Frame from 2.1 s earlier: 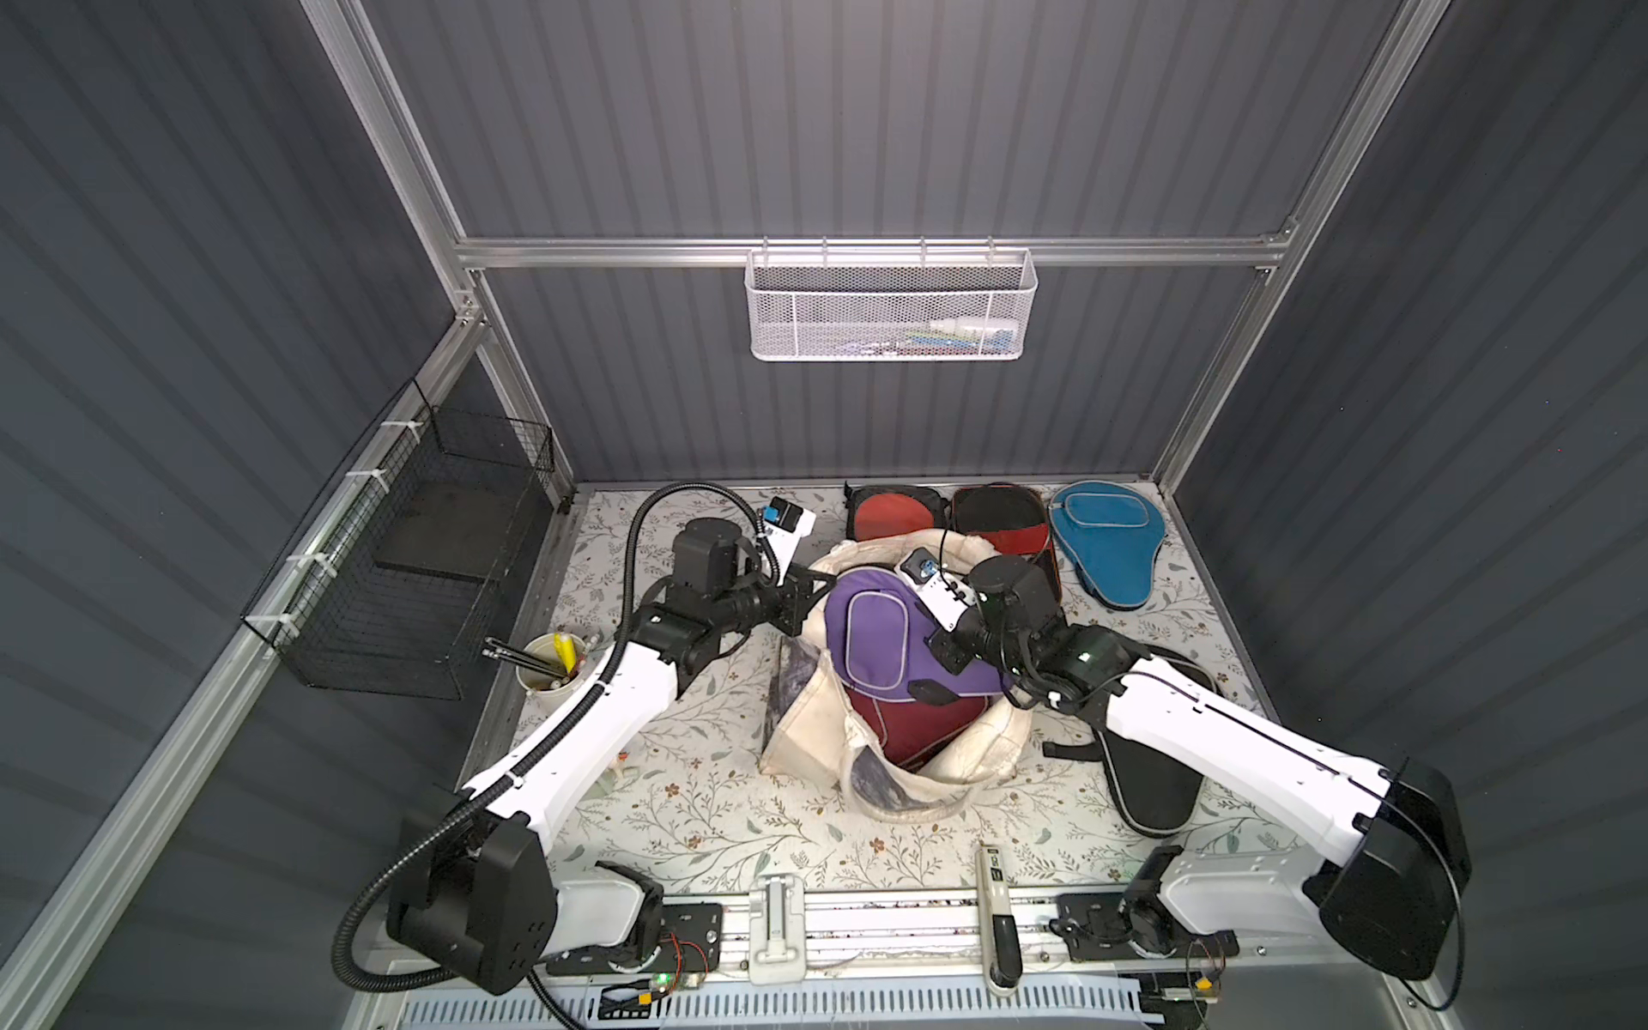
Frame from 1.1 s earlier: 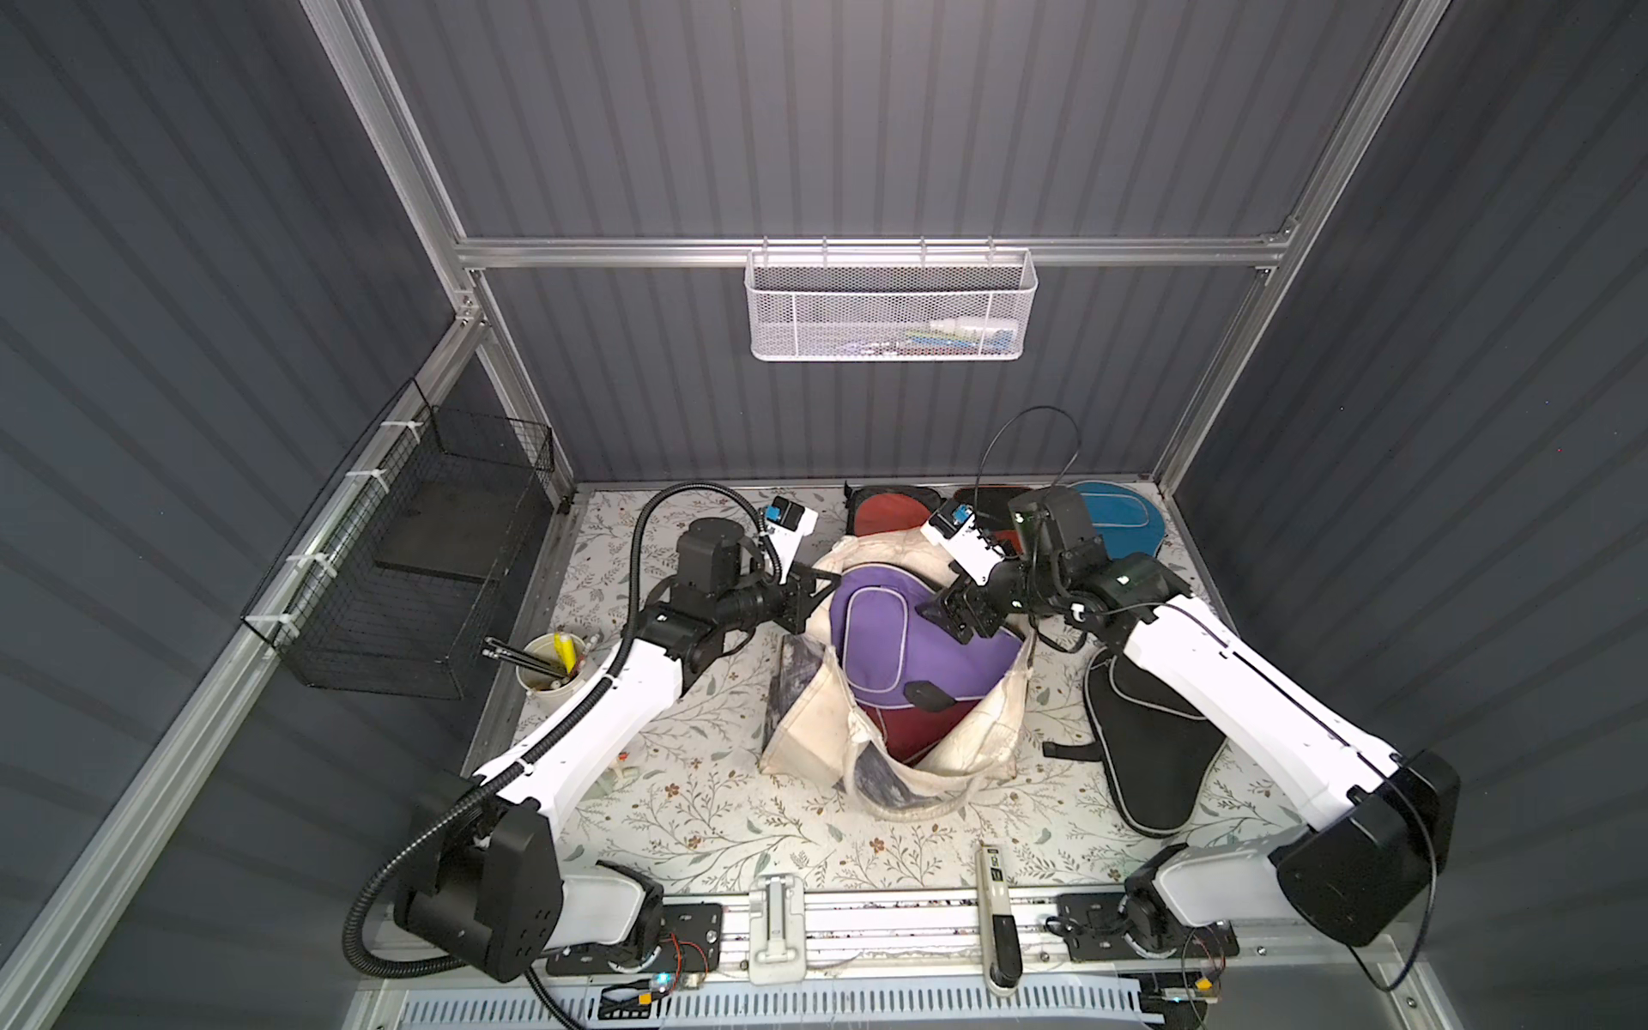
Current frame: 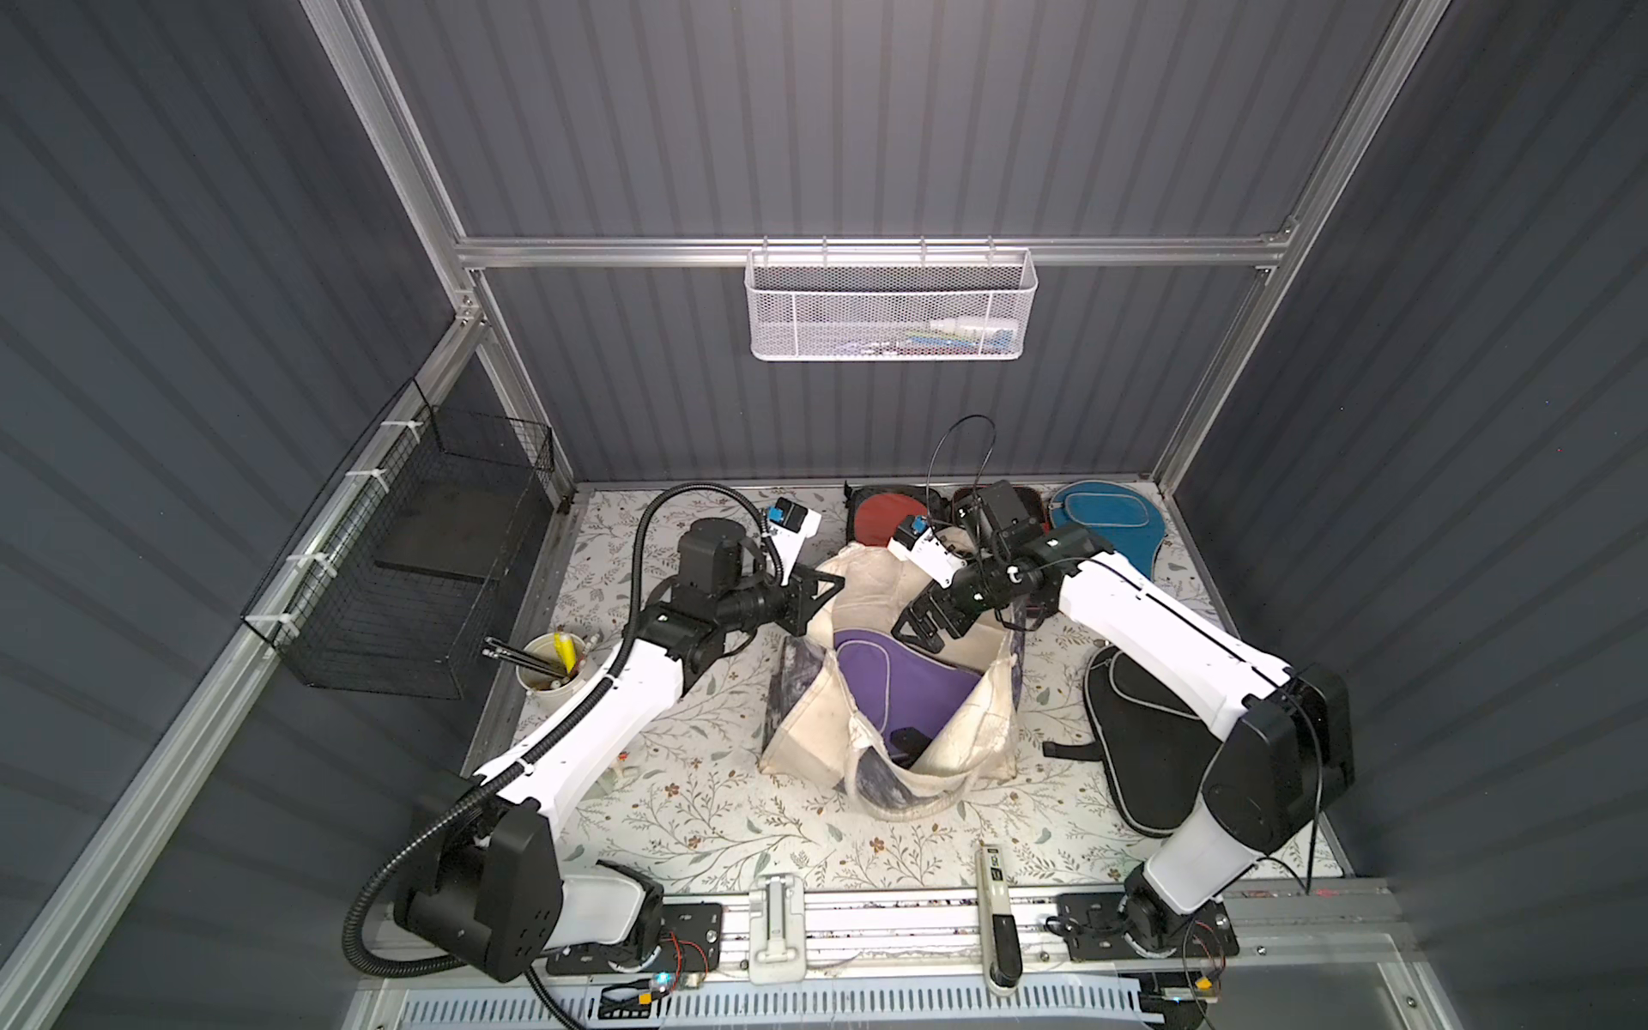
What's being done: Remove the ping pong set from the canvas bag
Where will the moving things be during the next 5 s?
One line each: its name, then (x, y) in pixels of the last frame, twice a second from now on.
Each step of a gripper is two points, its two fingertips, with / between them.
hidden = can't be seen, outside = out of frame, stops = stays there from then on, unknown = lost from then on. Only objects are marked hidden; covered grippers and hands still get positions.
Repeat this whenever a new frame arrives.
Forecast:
cream canvas bag: (894, 680) (891, 690) (888, 700) (893, 694) (897, 687) (901, 680) (898, 672) (894, 665) (892, 658) stops
purple paddle case: (901, 685) (896, 688) (891, 690) (891, 685) (891, 680) (891, 675) (895, 675) (898, 675) (905, 665) (921, 619) (920, 590)
robot's left gripper: (844, 581)/(845, 582) (841, 585)/(842, 585) (841, 594)/(842, 595) (832, 587)/(832, 587) (832, 574)/(832, 574) (843, 555)/(843, 555) (845, 559)/(846, 559) (844, 568)/(845, 568) (840, 565)/(841, 566) (824, 557)/(826, 558) (789, 517)/(844, 550)
robot's right gripper: (895, 634)/(929, 594) (872, 636)/(902, 608) (881, 647)/(881, 647) (909, 618)/(909, 618) (909, 622)/(916, 611) (868, 675)/(890, 644) (886, 656)/(923, 638) (864, 655)/(881, 653) (883, 648)/(884, 648) (947, 595)/(947, 595) (952, 566)/(952, 566)

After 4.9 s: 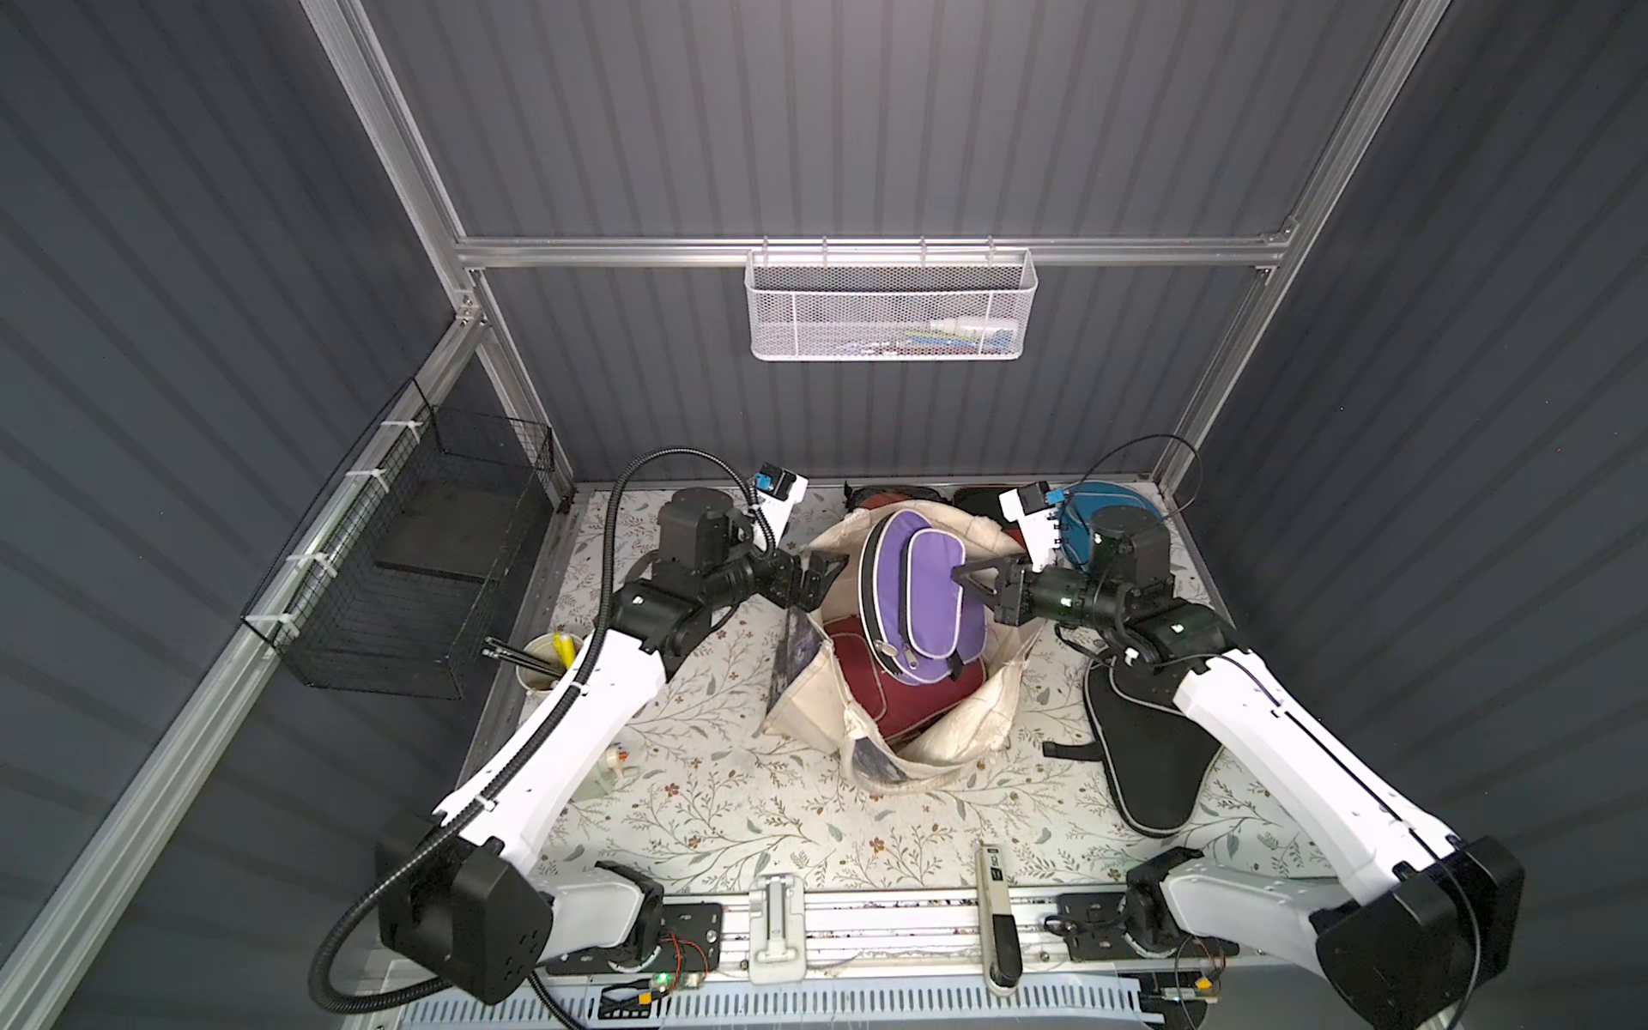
purple paddle case: (922, 595) (912, 572) (896, 559) (898, 562) (900, 566) (901, 569) (892, 479) (878, 444) (796, 397) (708, 376) (734, 457)
robot's left gripper: (792, 527)/(846, 558) (799, 500)/(852, 537) (853, 535)/(870, 549) (852, 537)/(854, 539) (865, 568)/(866, 571) (819, 516)/(853, 570) (785, 505)/(832, 545) (834, 501)/(866, 549) (810, 492)/(813, 494) (692, 442)/(696, 443) (728, 504)/(731, 504)
robot's right gripper: (955, 572)/(955, 572) (941, 551)/(941, 551) (924, 538)/(925, 538) (964, 544)/(993, 505) (955, 573)/(963, 532) (959, 544)/(959, 543) (973, 446)/(973, 445) (942, 448)/(943, 448) (920, 471)/(931, 461) (903, 531)/(925, 488) (866, 540)/(875, 512)

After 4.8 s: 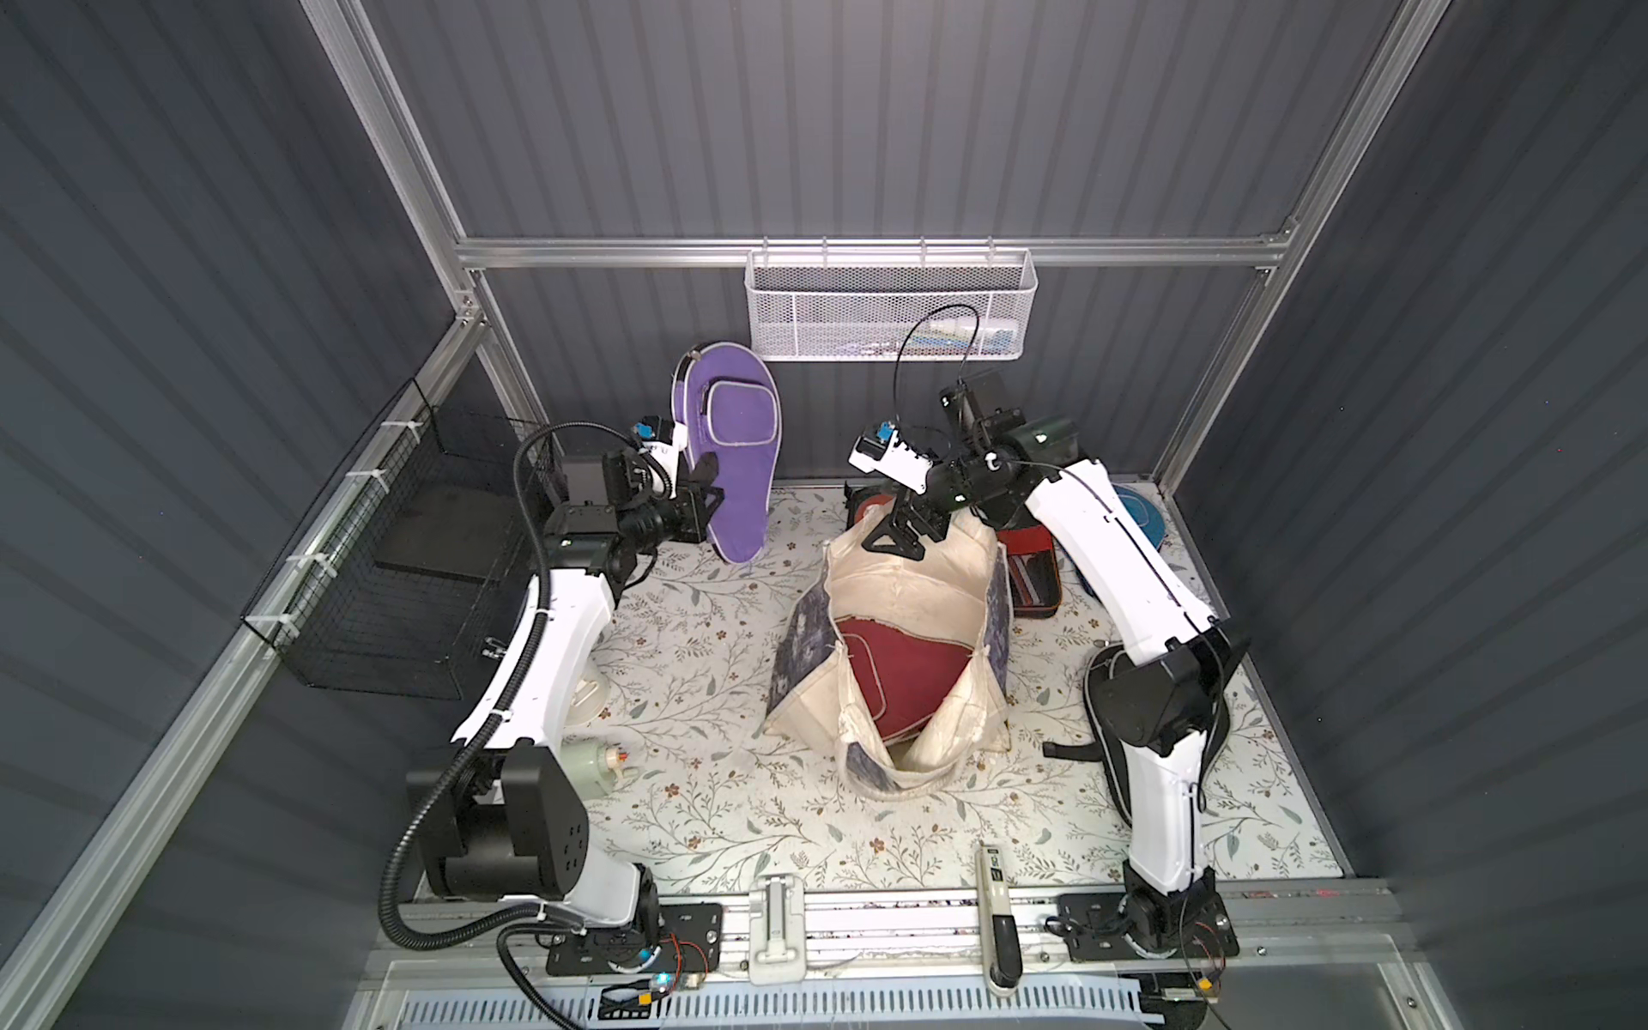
cream canvas bag: (891, 651) (890, 679) (888, 706) (888, 726) (888, 726) (888, 718) (890, 698) (891, 680) stops
purple paddle case: (729, 445) (742, 476) (756, 505) (778, 529) (798, 538) stops
red paddle case: (899, 677) (901, 683) (903, 693) (899, 716) (899, 716) (900, 710) (904, 695) (906, 688) stops
robot's left gripper: (719, 493)/(722, 493) (736, 513)/(739, 513) (751, 537)/(753, 536) (769, 558)/(771, 557) (778, 565)/(779, 564) (750, 570)/(779, 562) (718, 488)/(770, 489) (792, 512)/(833, 541) (816, 527)/(852, 562) (825, 555)/(840, 566) (831, 555)/(833, 556)
robot's right gripper: (865, 545)/(881, 493) (871, 534)/(871, 532) (865, 664)/(865, 662) (866, 727)/(866, 725) (864, 728)/(864, 727) (866, 722)/(866, 721) (882, 609)/(883, 608) (865, 548)/(866, 546) (861, 538)/(862, 536) (865, 545)/(867, 540) (890, 644)/(905, 592)

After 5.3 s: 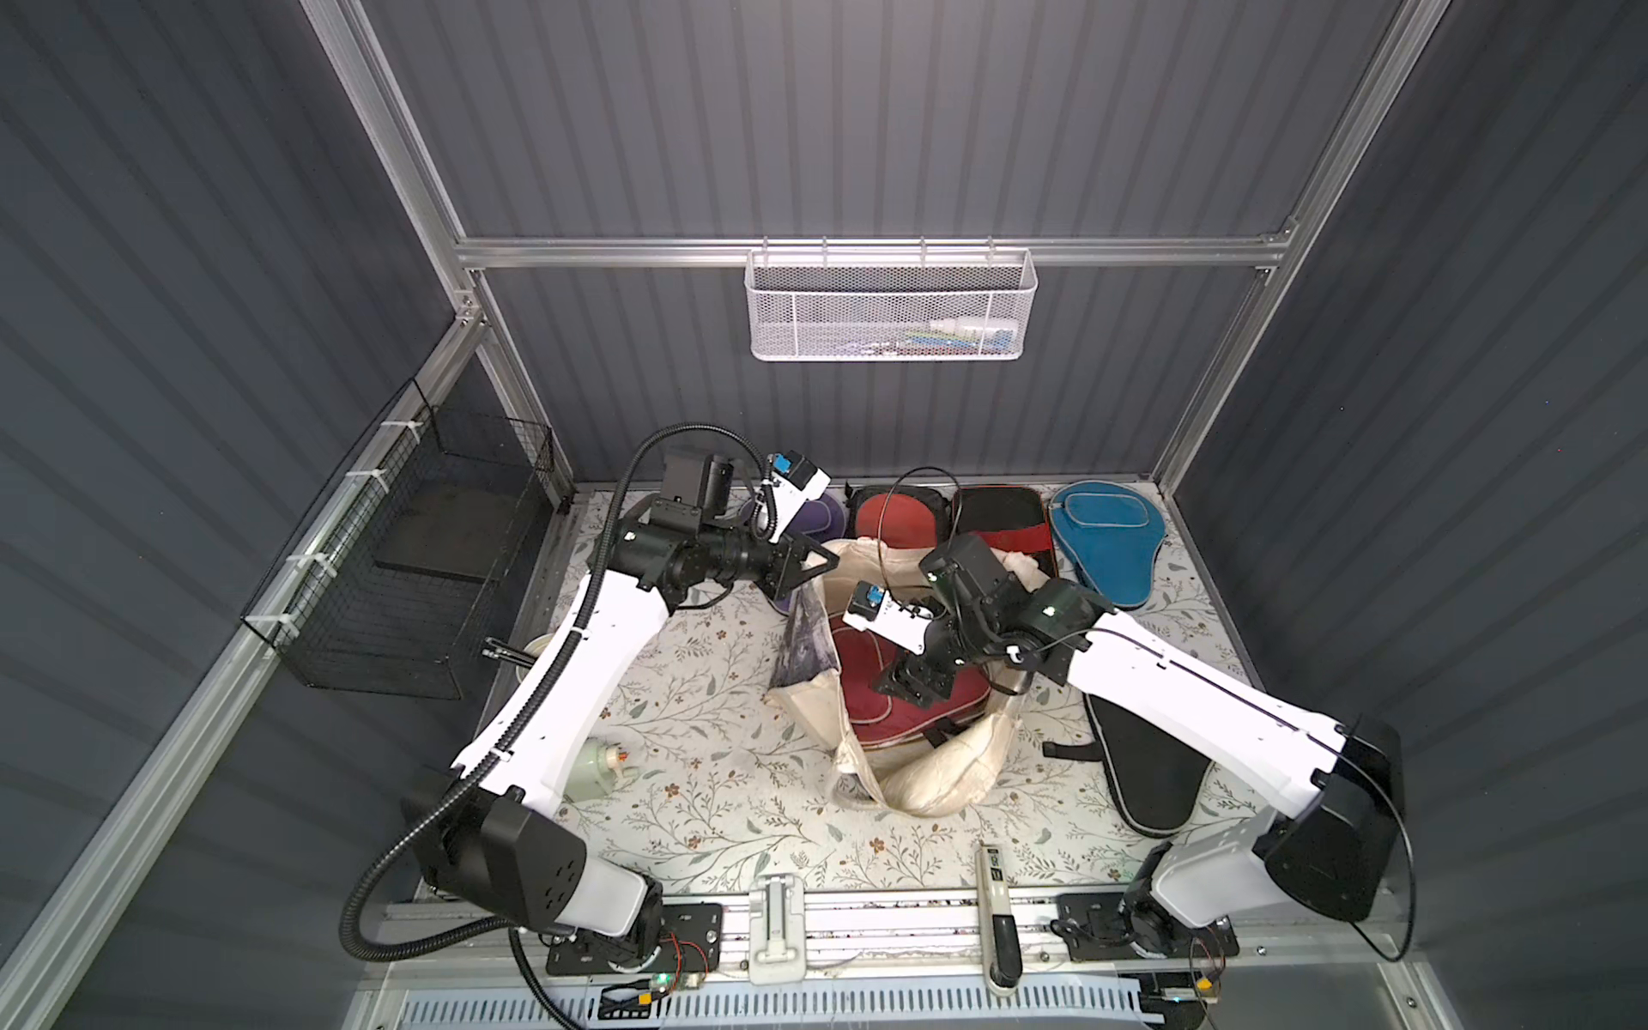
cream canvas bag: (901, 677) (903, 677) (904, 675) (900, 675) (900, 677) (896, 676) (901, 677) (906, 676) (896, 662) (894, 648) (896, 643)
red paddle case: (906, 680) (904, 682) (904, 680) (902, 682) (904, 686) (910, 688) (914, 683) (914, 670) (912, 644) (909, 608) (910, 589)
robot's left gripper: (833, 558)/(834, 559) (833, 568)/(835, 569) (836, 572)/(838, 573) (837, 577)/(839, 578) (836, 579)/(838, 580) (833, 572)/(834, 573) (823, 570)/(825, 571) (814, 576)/(817, 578) (801, 544)/(831, 562) (815, 523)/(845, 547) (828, 537)/(854, 559)
robot's right gripper: (873, 686)/(886, 642) (867, 693)/(892, 660) (862, 685)/(887, 674) (860, 680)/(869, 677) (870, 679)/(870, 679) (891, 675)/(891, 675) (923, 666)/(923, 666) (942, 645)/(942, 645) (942, 615)/(942, 615) (947, 577)/(947, 577) (943, 557)/(943, 556)

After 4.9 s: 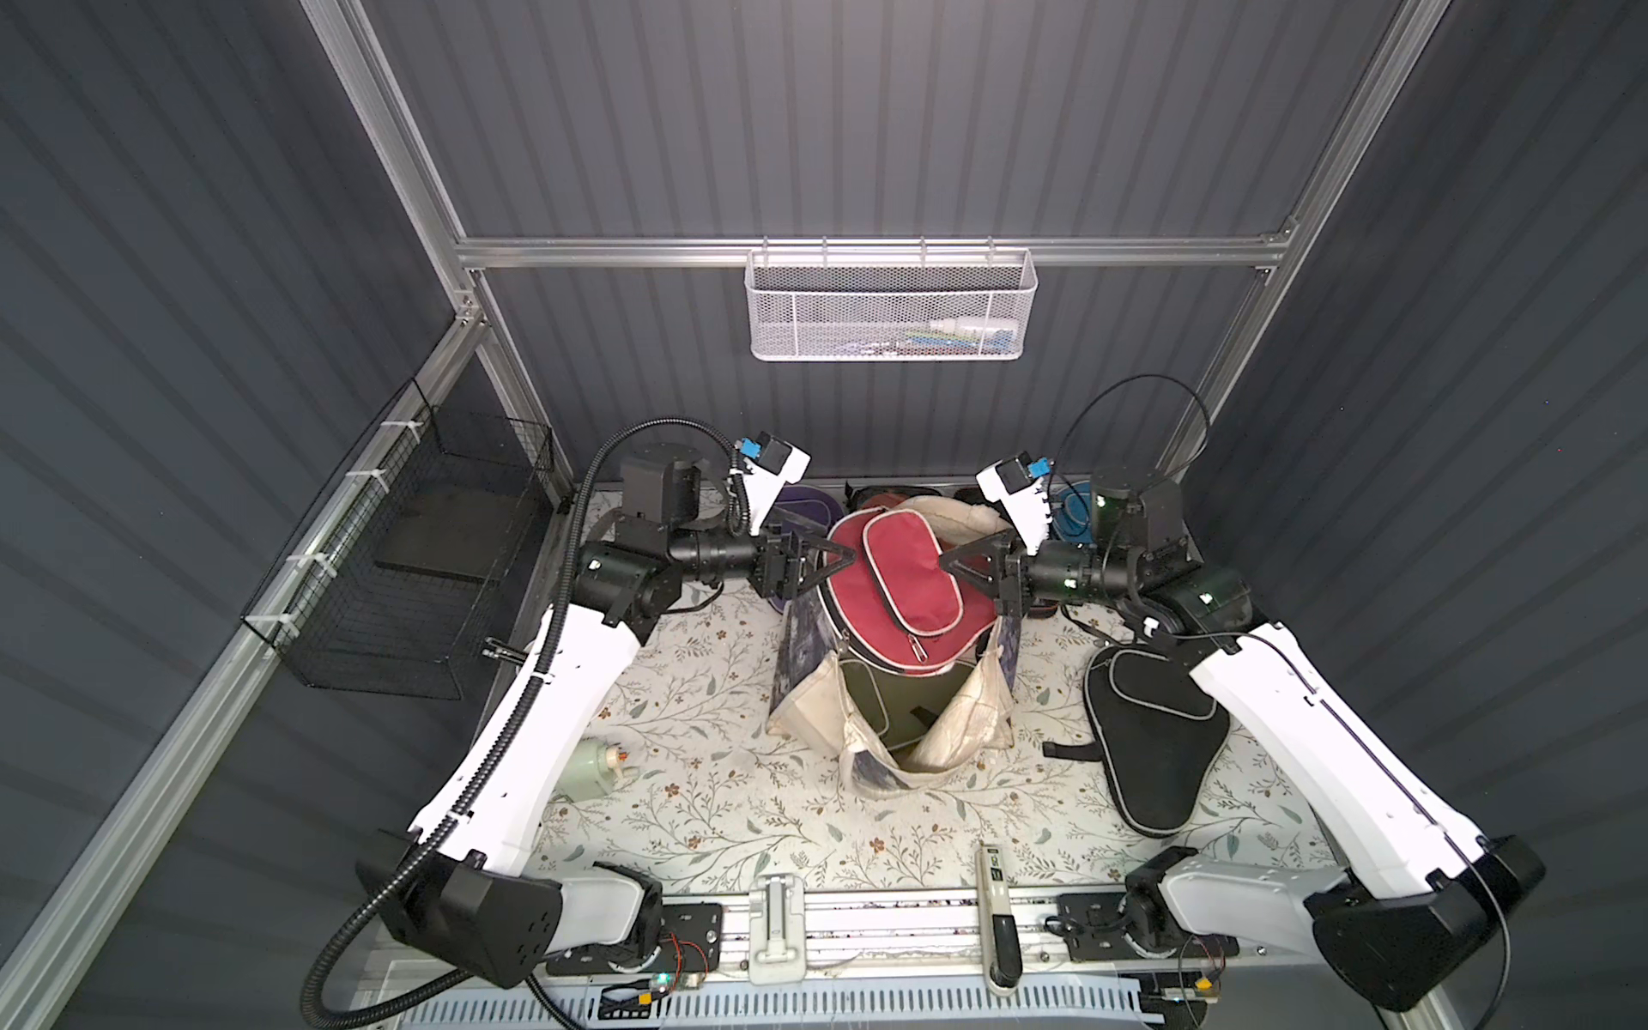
red paddle case: (909, 590) (912, 585) (912, 582) (911, 572) (909, 556) (910, 569) (911, 582) (917, 550) (923, 507) (929, 464) (888, 451)
robot's left gripper: (828, 532)/(854, 555) (831, 549)/(856, 565) (825, 559)/(853, 573) (832, 559)/(852, 570) (841, 551)/(843, 553) (840, 559)/(842, 562) (842, 561)/(843, 564) (839, 553)/(841, 557) (782, 493)/(831, 544) (813, 525)/(854, 554) (843, 495)/(868, 521)
robot's right gripper: (941, 559)/(941, 559) (941, 548)/(942, 548) (942, 545)/(942, 545) (941, 539)/(941, 539) (924, 547)/(933, 538) (957, 562)/(981, 518) (957, 567)/(974, 529) (953, 568)/(953, 568) (977, 536)/(979, 533) (985, 467)/(986, 465) (954, 446)/(953, 445)

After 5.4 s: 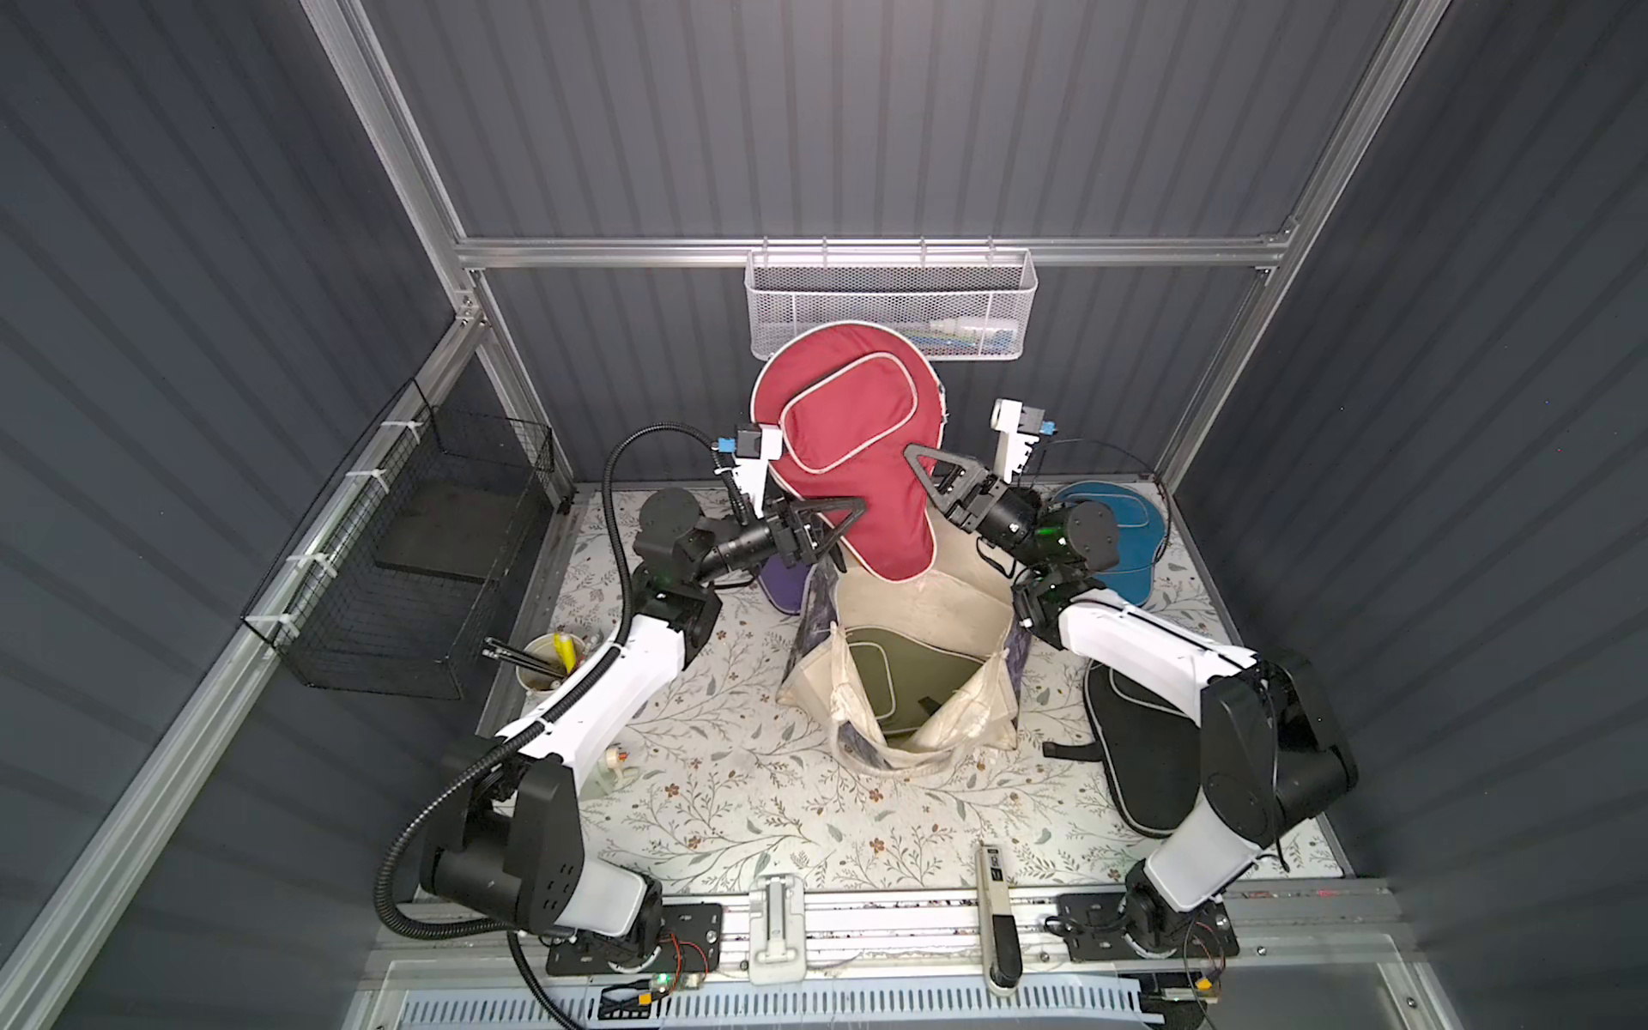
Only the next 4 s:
cream canvas bag: (906, 639) (906, 639) (906, 642) (905, 657) (903, 678) stops
red paddle case: (852, 443) (780, 417) (707, 490) (694, 535) (697, 543) (690, 533) (688, 535) (680, 538) (669, 548)
robot's left gripper: (848, 484)/(865, 505) (778, 464)/(785, 468) (674, 513)/(684, 513) (693, 556)/(702, 556) (687, 559)/(695, 560) (685, 545)/(693, 545) (663, 549)/(686, 551) (636, 551)/(669, 554) (616, 562)/(662, 568)
robot's right gripper: (903, 454)/(902, 453) (893, 457)/(906, 445) (857, 572)/(890, 545) (834, 584)/(842, 580) (858, 641)/(858, 641) stops

